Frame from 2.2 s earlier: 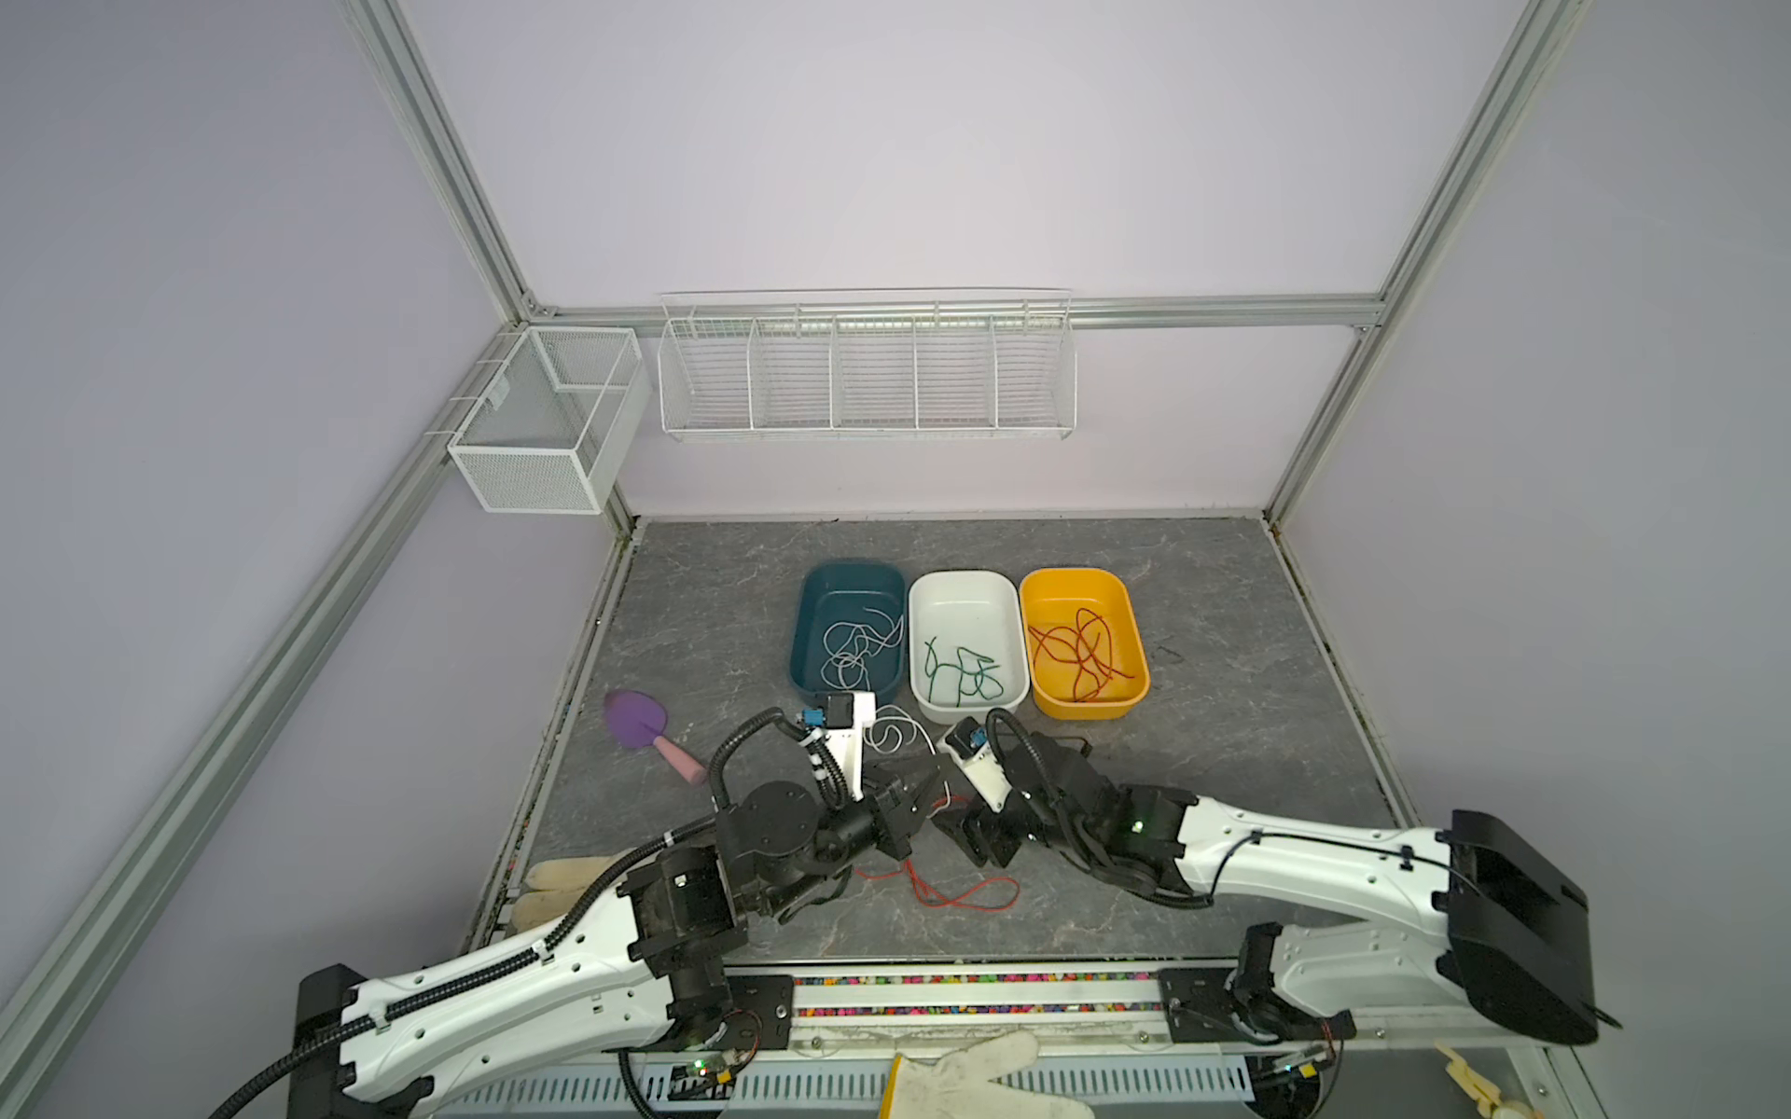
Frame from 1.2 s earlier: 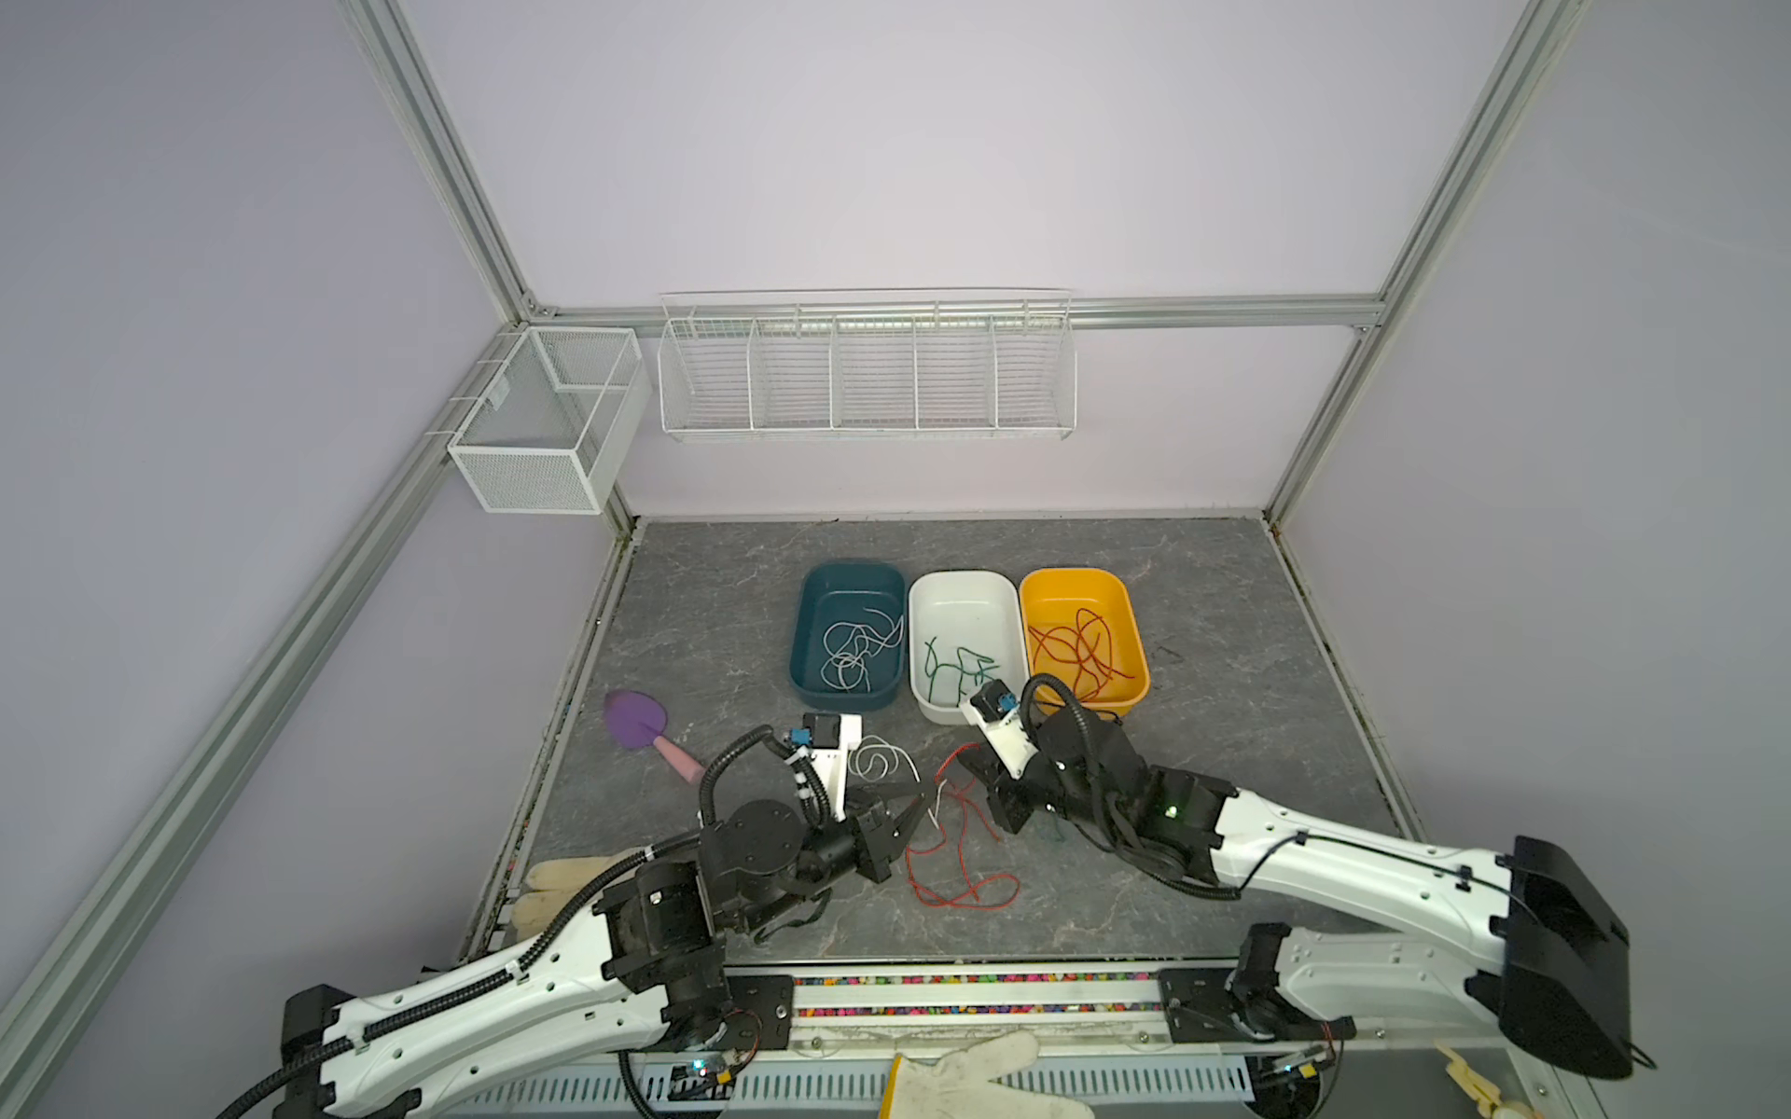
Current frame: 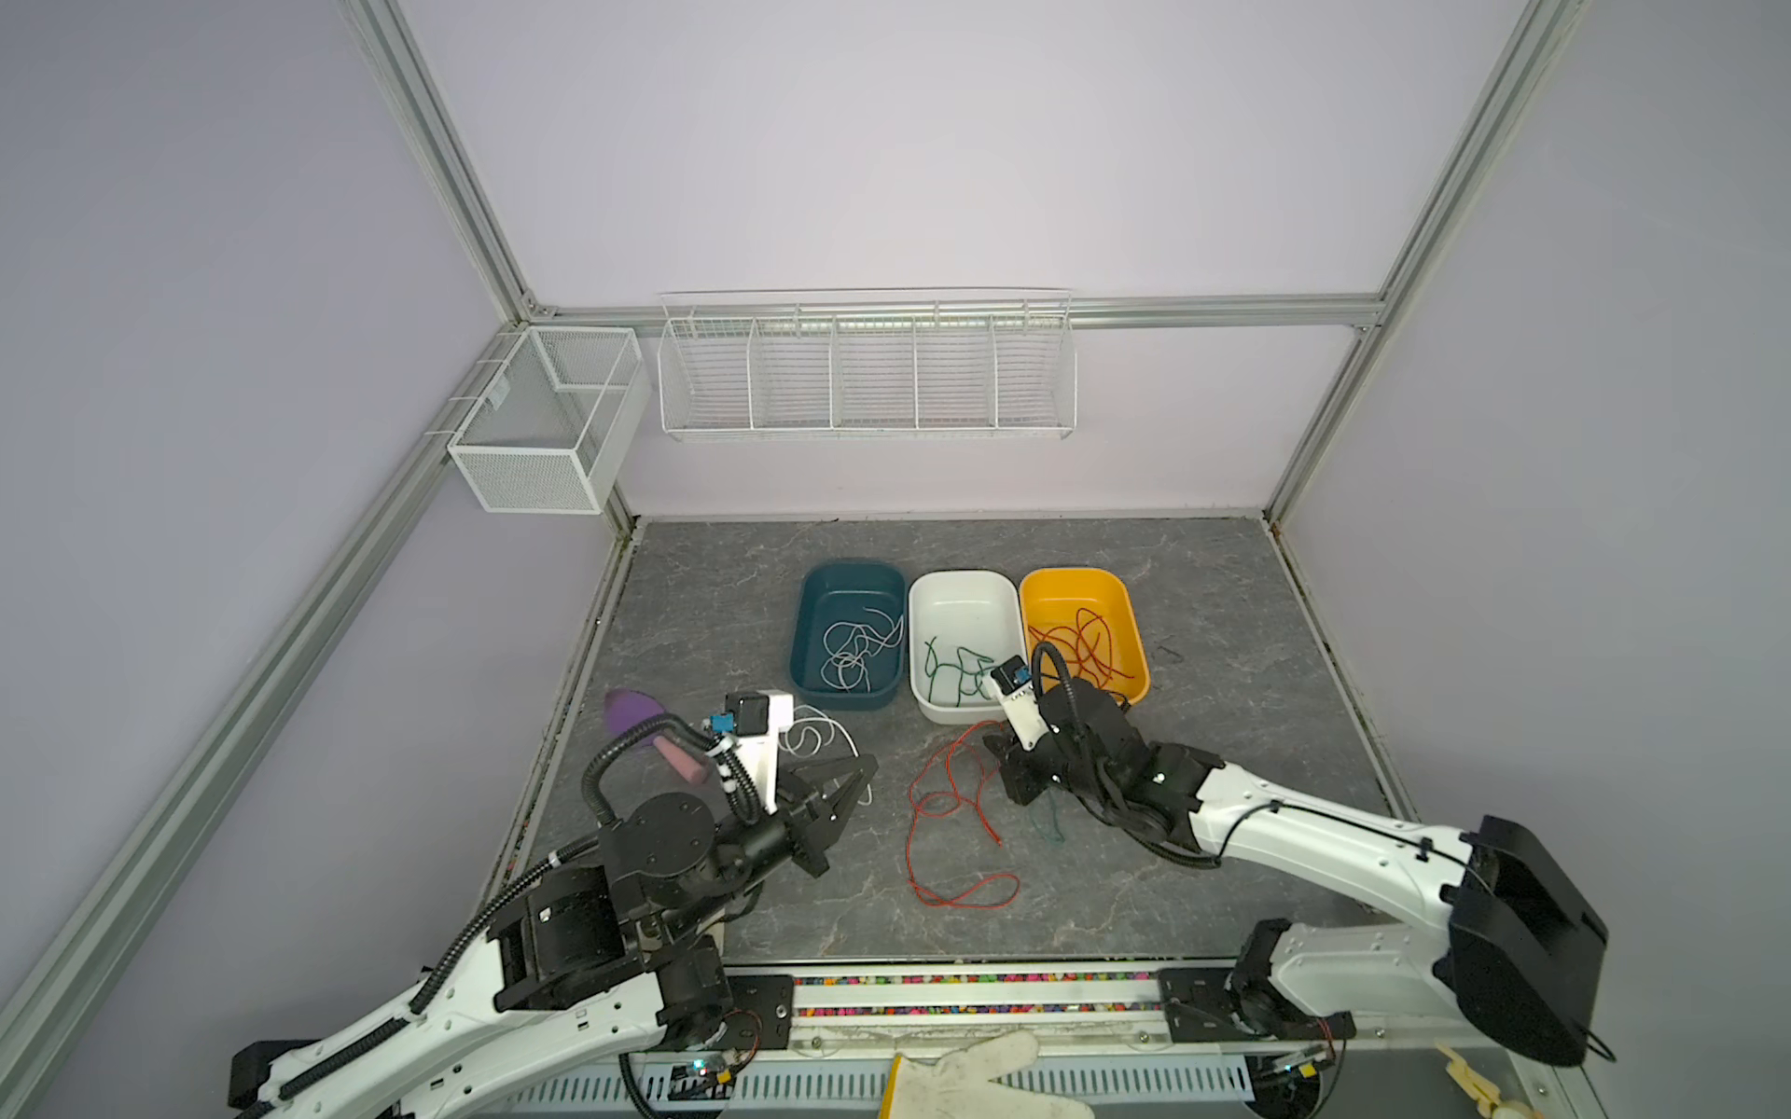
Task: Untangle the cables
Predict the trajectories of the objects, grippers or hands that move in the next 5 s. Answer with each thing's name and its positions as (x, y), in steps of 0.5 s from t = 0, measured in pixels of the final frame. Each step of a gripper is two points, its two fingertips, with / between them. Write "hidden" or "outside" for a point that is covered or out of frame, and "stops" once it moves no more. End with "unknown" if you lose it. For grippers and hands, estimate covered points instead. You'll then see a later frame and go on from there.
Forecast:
white cable: (820, 741) (844, 673) (857, 648) stops
red cable: (960, 781) (969, 789) (971, 792) (971, 792) (971, 792) (971, 792) (971, 792) (971, 792) (971, 783) (1000, 743) (1061, 681)
robot's left gripper: (873, 760)/(875, 761) (875, 700)/(877, 701) (871, 652)/(873, 651) (879, 637)/(880, 637) (883, 639)/(885, 638) (875, 651)/(877, 651) (872, 646)/(882, 645) (861, 615)/(885, 615) (777, 609)/(845, 605) (734, 608)/(808, 597) (711, 623)/(789, 608)
robot's right gripper: (984, 740)/(987, 738) (1000, 737)/(1004, 734) (1005, 736)/(1008, 733) (1005, 736)/(1008, 734) (1005, 736)/(1008, 734) (1003, 738)/(1007, 736) (1002, 740)/(1005, 738) (1002, 740)/(1005, 738) (999, 729)/(1002, 727) (1021, 659)/(1024, 656) (1104, 582)/(1109, 580)

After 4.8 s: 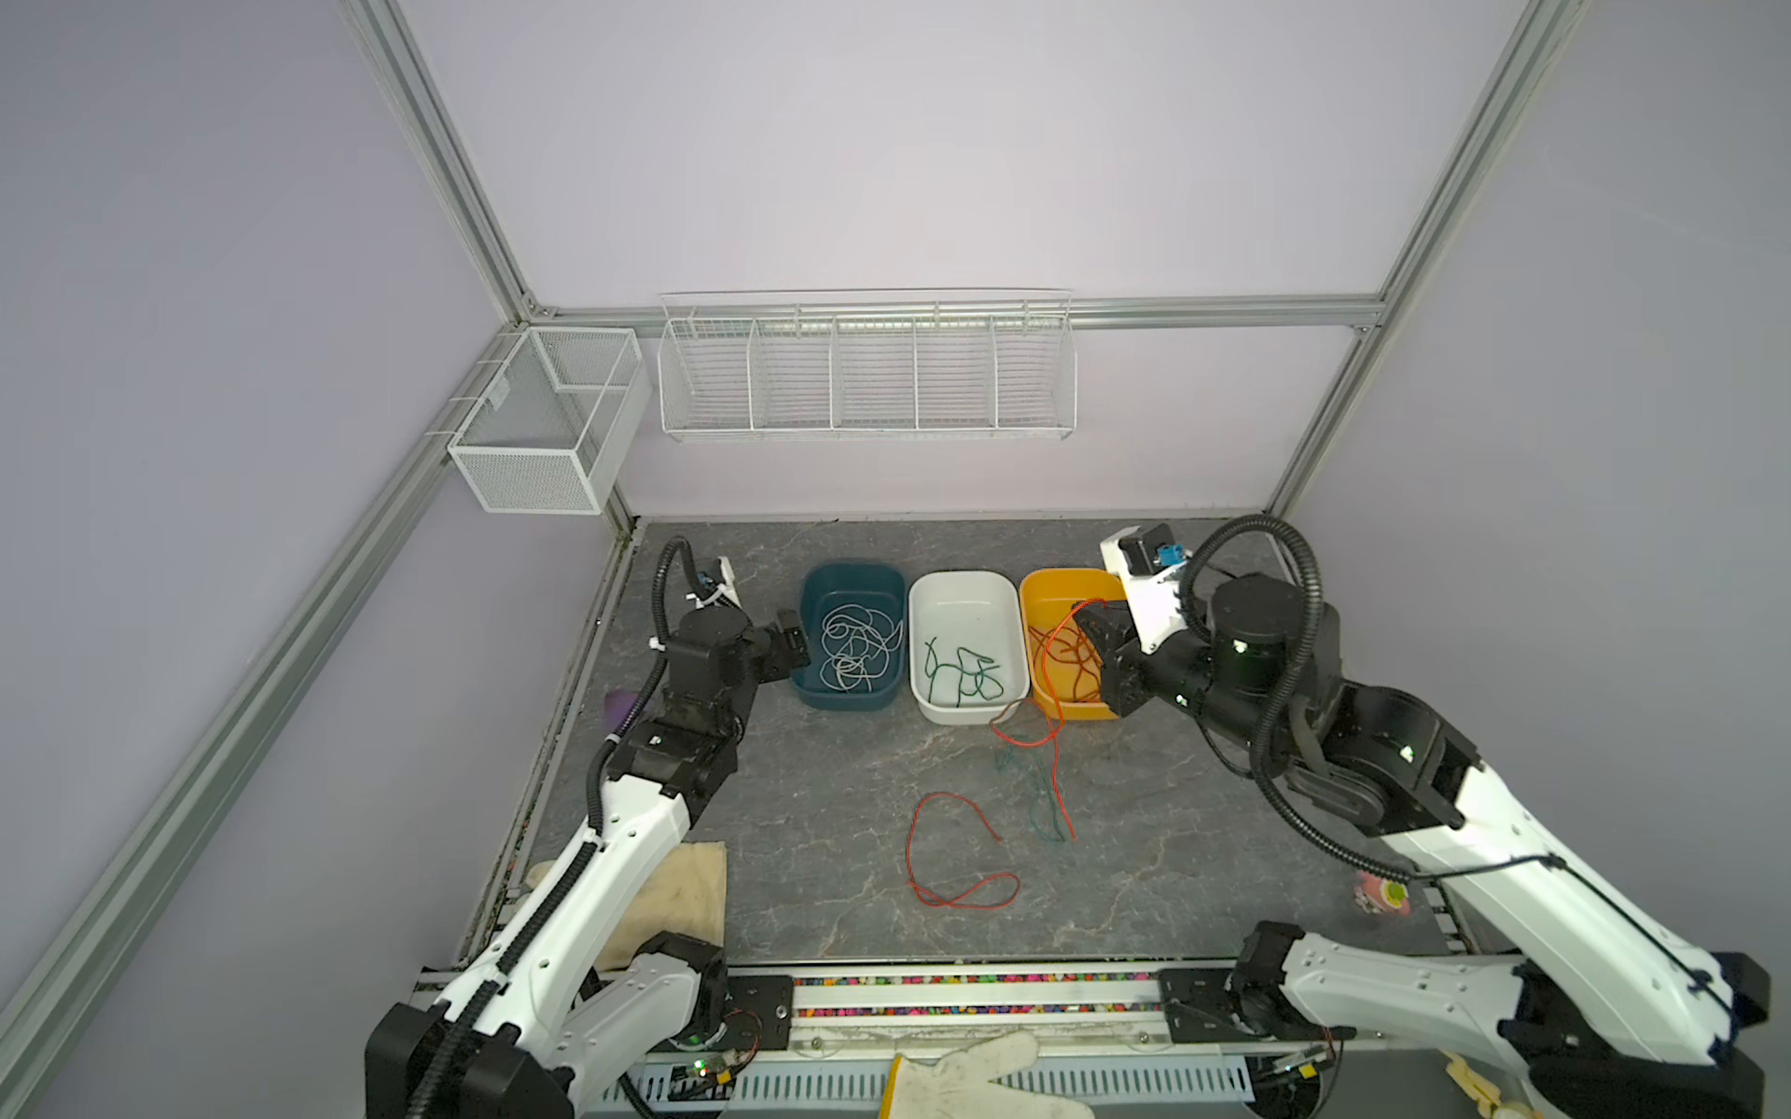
red cable: (1044, 725) (1086, 615) (1083, 604) (1079, 627) (1077, 638) stops
robot's left gripper: (716, 620)/(792, 605) (710, 626)/(789, 610) (722, 631)/(802, 623) (724, 632)/(804, 624) (726, 634)/(806, 627) (728, 636)/(807, 630) (728, 634)/(808, 628) (730, 635)/(809, 630) (731, 636)/(810, 631) (731, 636)/(809, 632) (712, 663)/(796, 660)
robot's right gripper: (1074, 610)/(1078, 607) (1138, 558)/(1143, 557) (1135, 543)/(1140, 542) (1130, 562)/(1134, 562) (1111, 584)/(1115, 584) (1106, 593)/(1109, 593) (1091, 623)/(1095, 623) (1080, 629)/(1085, 629) (1075, 613)/(1103, 618) (1077, 599)/(1120, 608) (1038, 688)/(1095, 685)

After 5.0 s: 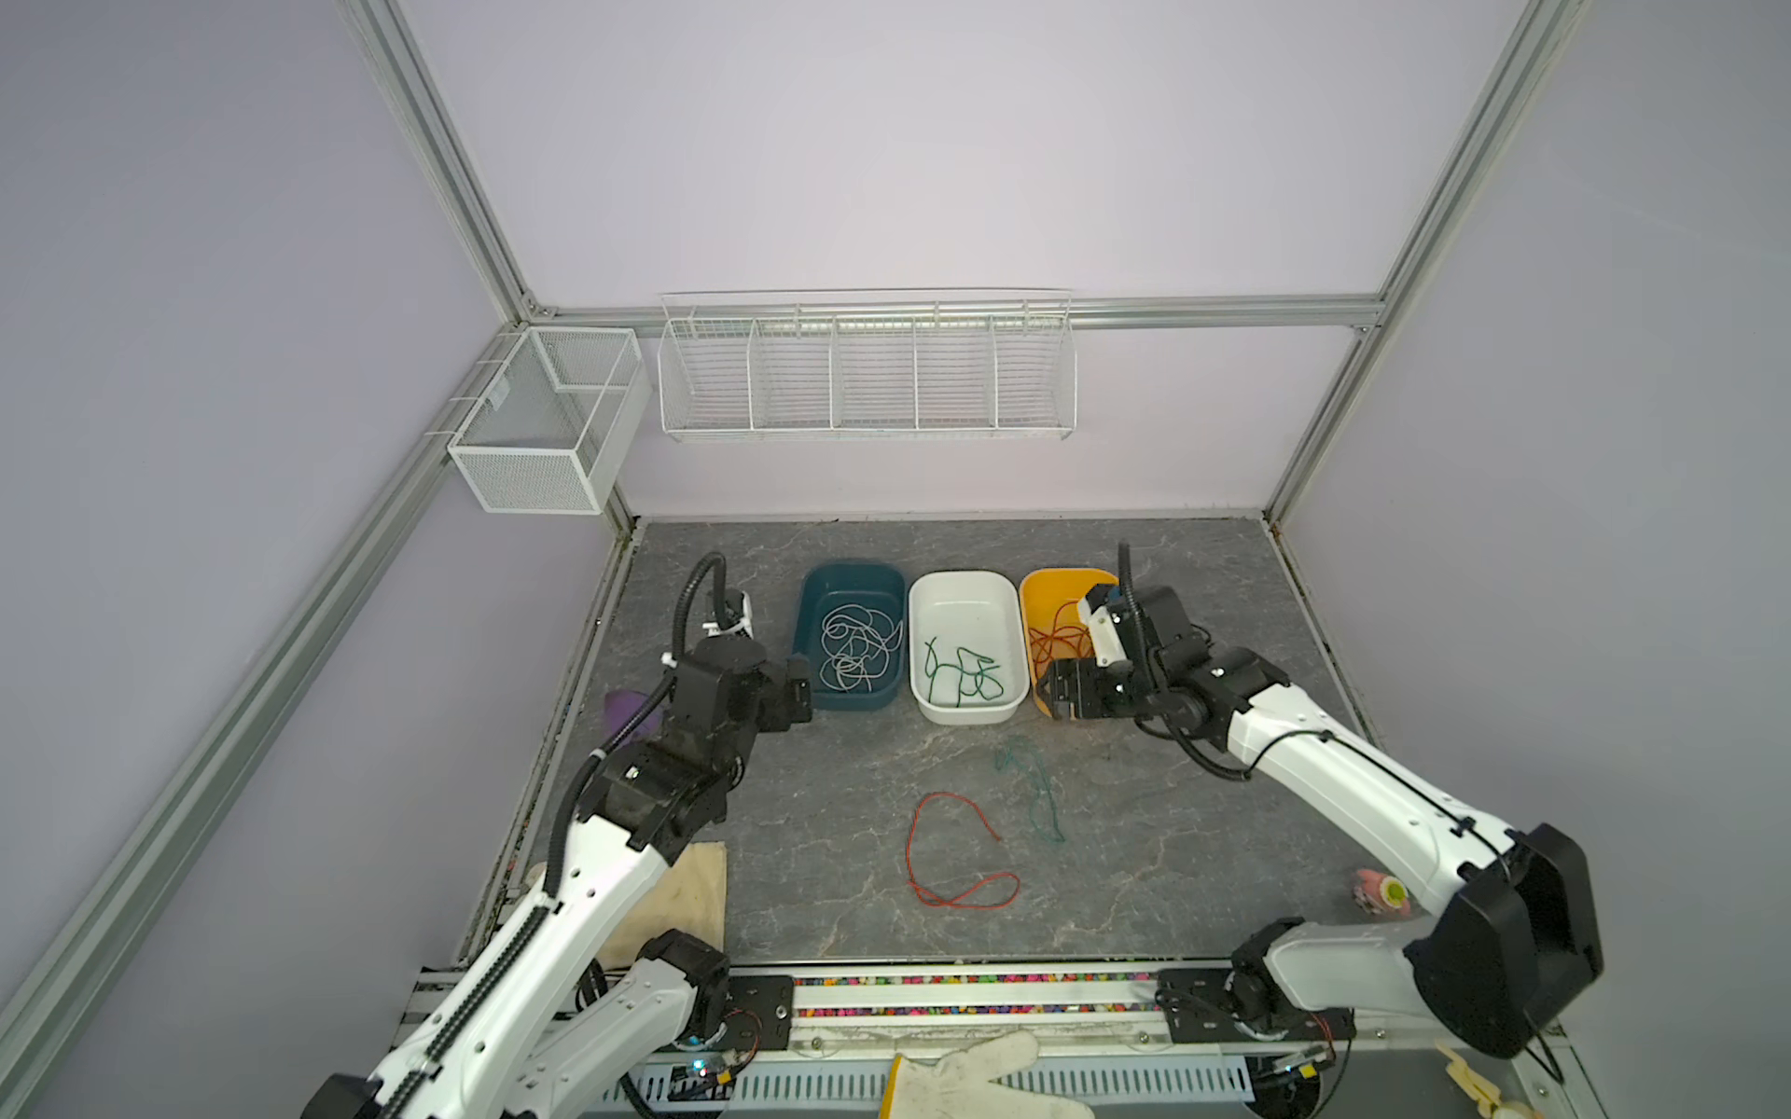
green cable: (1035, 783) (1035, 783) (1035, 783) (1035, 783) (1034, 775) (1031, 764) (1020, 742) (996, 702) (972, 662) (957, 639) (957, 643)
robot's left gripper: (712, 664)/(796, 660) (705, 730)/(786, 724) (709, 731)/(789, 723) (711, 732)/(791, 725) (714, 732)/(793, 726) (715, 733)/(794, 726) (721, 732)/(800, 726) (732, 736)/(809, 732) stops
robot's right gripper: (1038, 689)/(1095, 686) (1022, 808)/(1083, 790) (1032, 830)/(1076, 811) (1041, 835)/(1067, 823) (1049, 832)/(1053, 830) (1054, 807)/(1058, 805) (1041, 762)/(1045, 760) (1017, 688)/(1021, 686) (989, 645)/(992, 644) (963, 651)/(967, 651) (966, 654)/(969, 654)

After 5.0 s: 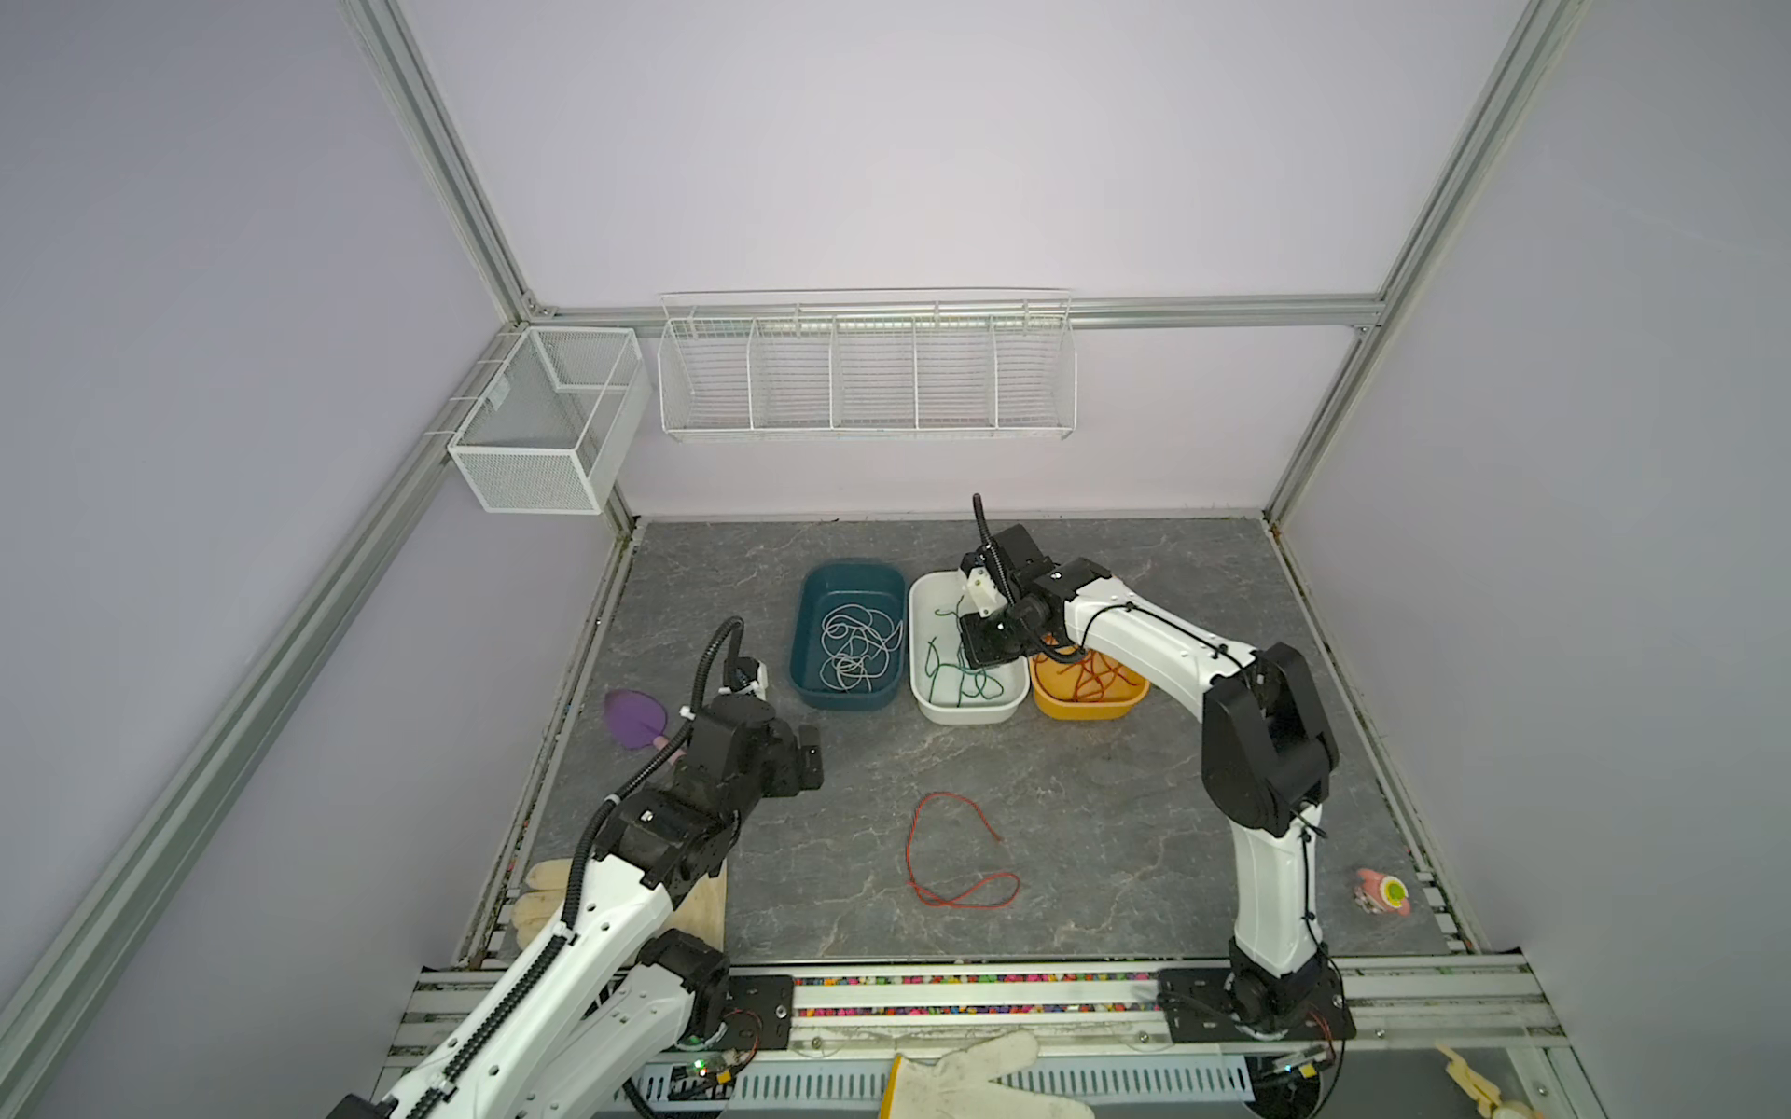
red cable: (957, 856) (957, 856) (957, 856) (957, 856) (957, 856) (953, 850) (963, 829) (1016, 779) (1070, 729) (1095, 668) (1101, 629)
robot's left gripper: (738, 736)/(814, 733) (738, 737)/(814, 733) (738, 738)/(814, 734) (740, 738)/(816, 735) (741, 738)/(817, 735) (742, 738)/(818, 736) (790, 746)/(858, 759) (821, 742)/(880, 775) (845, 734)/(901, 780) (879, 731)/(925, 795) (880, 727)/(926, 793)
robot's right gripper: (966, 654)/(969, 654) (958, 654)/(980, 650) (972, 725)/(1019, 705) (988, 870)/(1036, 820) (975, 905)/(1011, 858) (975, 898)/(988, 880) (995, 866)/(998, 863) (1030, 800)/(1034, 797) (1079, 726)/(1083, 724) (1121, 657)/(1124, 655) (1138, 611)/(1142, 611)

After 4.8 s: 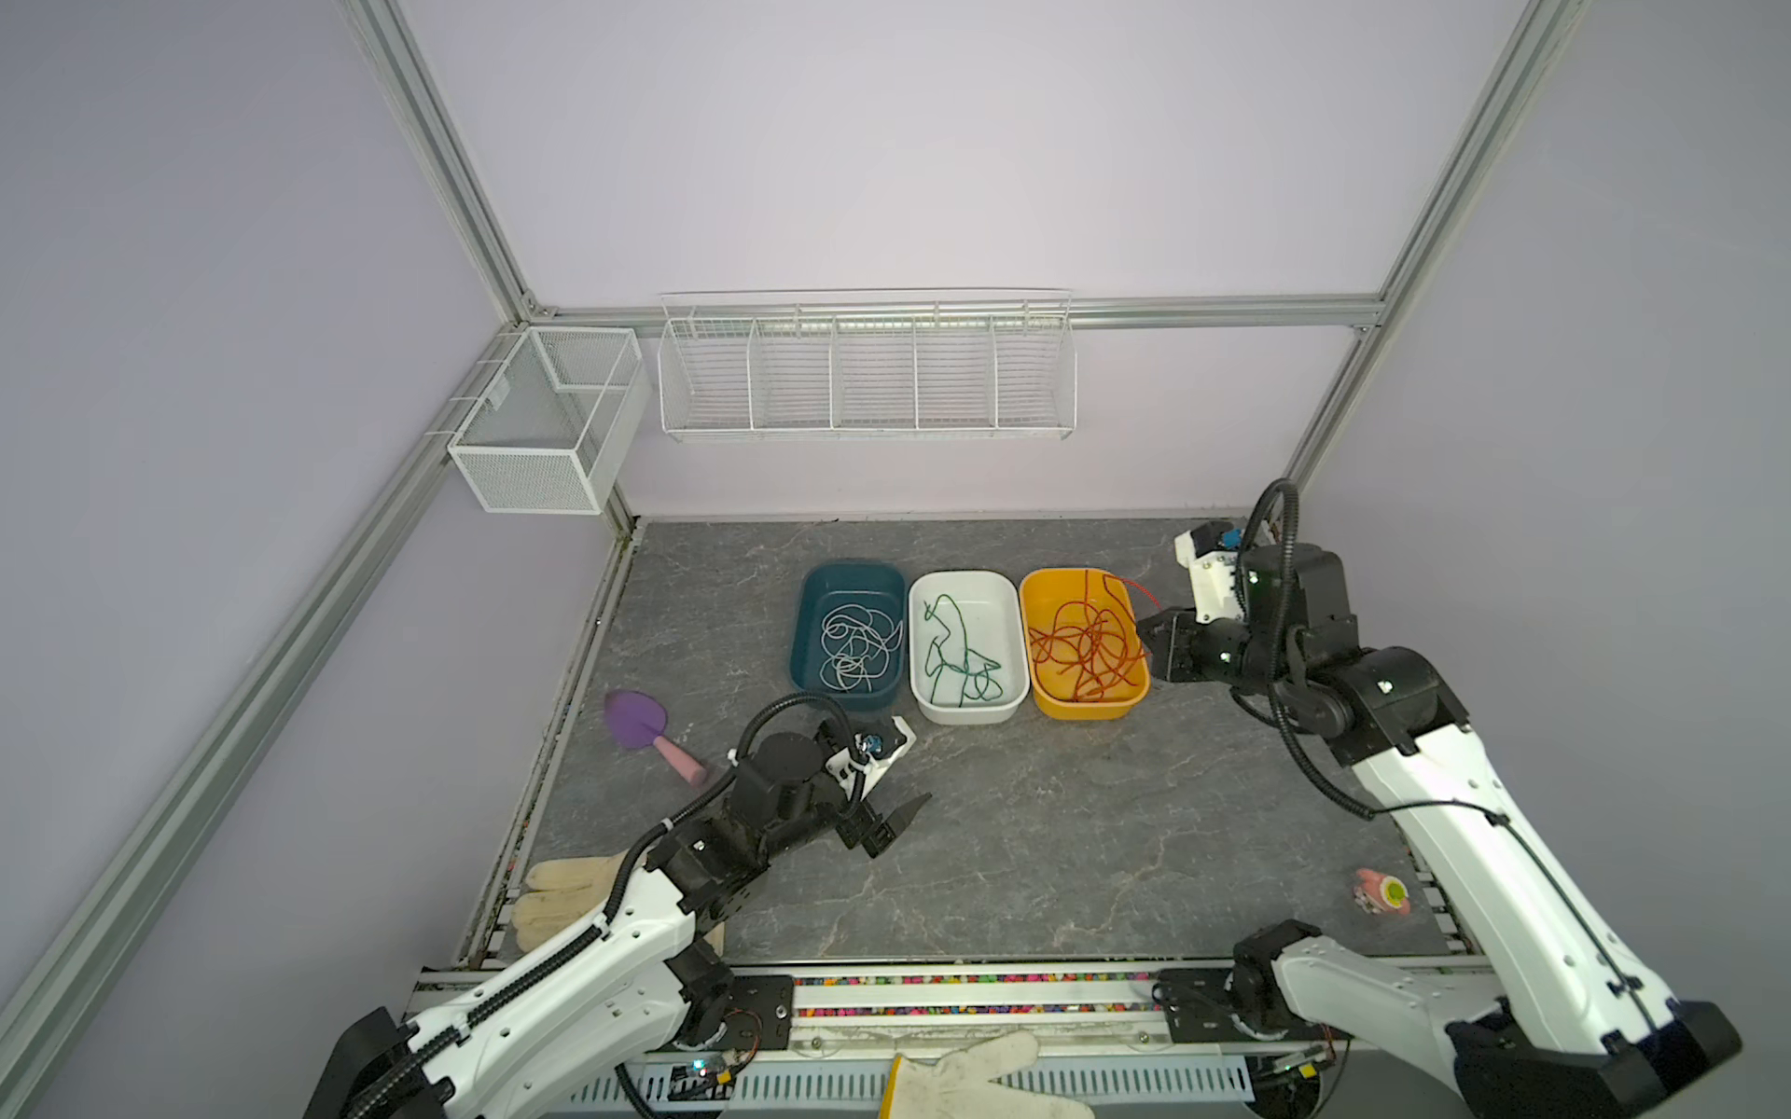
robot's left gripper: (879, 728)/(926, 794) (880, 726)/(926, 792) (881, 727)/(927, 794) (882, 728)/(926, 796) (881, 728)/(926, 796) (882, 729)/(926, 797) (881, 731)/(925, 801) (881, 733)/(925, 803) (881, 735)/(923, 805) (871, 727)/(920, 792) (803, 690)/(879, 716)
robot's right gripper: (1137, 627)/(1141, 627) (1129, 600)/(1132, 601) (1101, 612)/(1104, 613) (1086, 626)/(1089, 627) (1079, 656)/(1082, 657) (1078, 664)/(1082, 665) (1081, 643)/(1106, 651) (1073, 645)/(1081, 648) (1074, 649)/(1082, 652) (1093, 599)/(1137, 609) (1185, 628)/(1256, 640)

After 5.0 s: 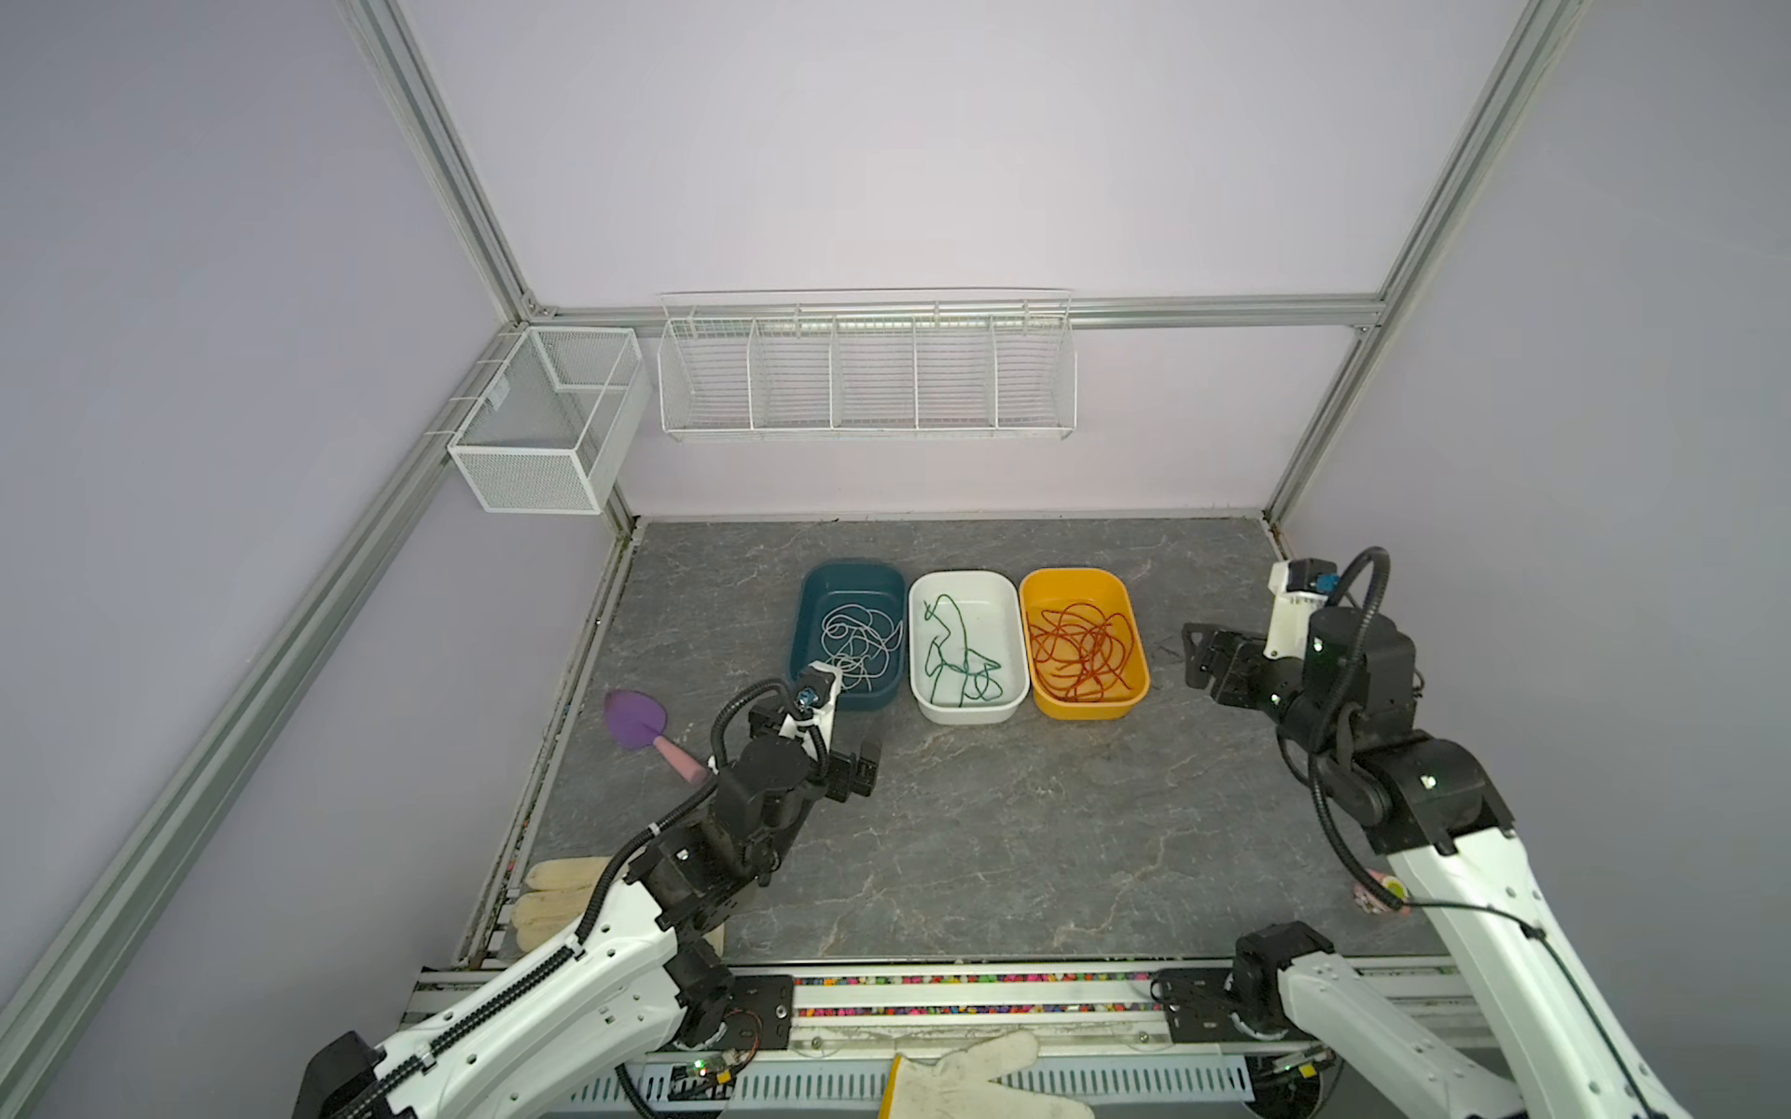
robot's left gripper: (803, 690)/(879, 716) (723, 683)/(805, 681) (664, 695)/(742, 681) (669, 692)/(743, 679) (668, 681)/(741, 667) (670, 676)/(740, 661) (664, 672)/(734, 653) stops
robot's right gripper: (1185, 628)/(1256, 640) (1213, 680)/(1289, 695) (1221, 675)/(1298, 692) (1223, 674)/(1300, 692) (1225, 673)/(1301, 692) (1224, 671)/(1300, 689) (1213, 664)/(1287, 683) (1216, 651)/(1284, 673) (1187, 656)/(1252, 664) (1165, 669)/(1225, 670) (1161, 661)/(1221, 661)

